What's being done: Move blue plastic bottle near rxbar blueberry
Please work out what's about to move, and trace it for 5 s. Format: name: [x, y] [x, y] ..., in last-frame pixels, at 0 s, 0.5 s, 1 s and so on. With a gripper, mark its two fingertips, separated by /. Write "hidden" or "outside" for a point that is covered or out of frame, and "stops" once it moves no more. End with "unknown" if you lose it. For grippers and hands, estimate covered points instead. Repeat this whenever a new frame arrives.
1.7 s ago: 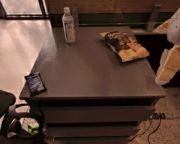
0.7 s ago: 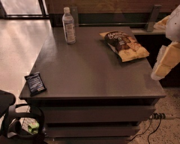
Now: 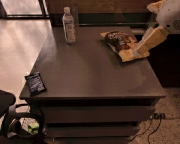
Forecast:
robot gripper: [136, 53]/[148, 7] [122, 44]/[139, 3] [112, 39]/[131, 1] [104, 34]/[125, 1] [96, 30]/[119, 1] [88, 29]/[111, 4] [79, 28]/[103, 8] [76, 27]/[99, 8] [71, 25]/[92, 9] [67, 24]/[84, 11] [62, 23]/[75, 13]

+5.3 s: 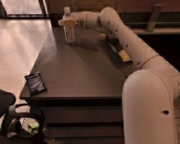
clear plastic bottle with white cap: [69, 27] [69, 27] [69, 25] [69, 23] [69, 21] [71, 17] [71, 17] [64, 28] [58, 39] [51, 50] [49, 56]
robot gripper: [60, 23]/[70, 14] [61, 22]/[66, 16] [61, 20]/[64, 16] [60, 18]/[64, 14] [60, 17]/[64, 12] [60, 12]/[65, 6] [59, 10]/[64, 4] [52, 21]/[58, 14] [45, 33]/[52, 24] [38, 45]/[47, 35] [35, 51]/[45, 40]

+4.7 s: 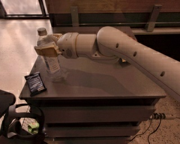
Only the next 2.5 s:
clear plastic bottle with white cap: [49, 54] [49, 57] [48, 60] [48, 60] [48, 60] [47, 61]
robot gripper: [35, 49]/[45, 39] [35, 52]/[45, 41] [35, 55]/[44, 44] [35, 56]/[44, 44] [33, 56]/[45, 44] [32, 57]/[45, 43]

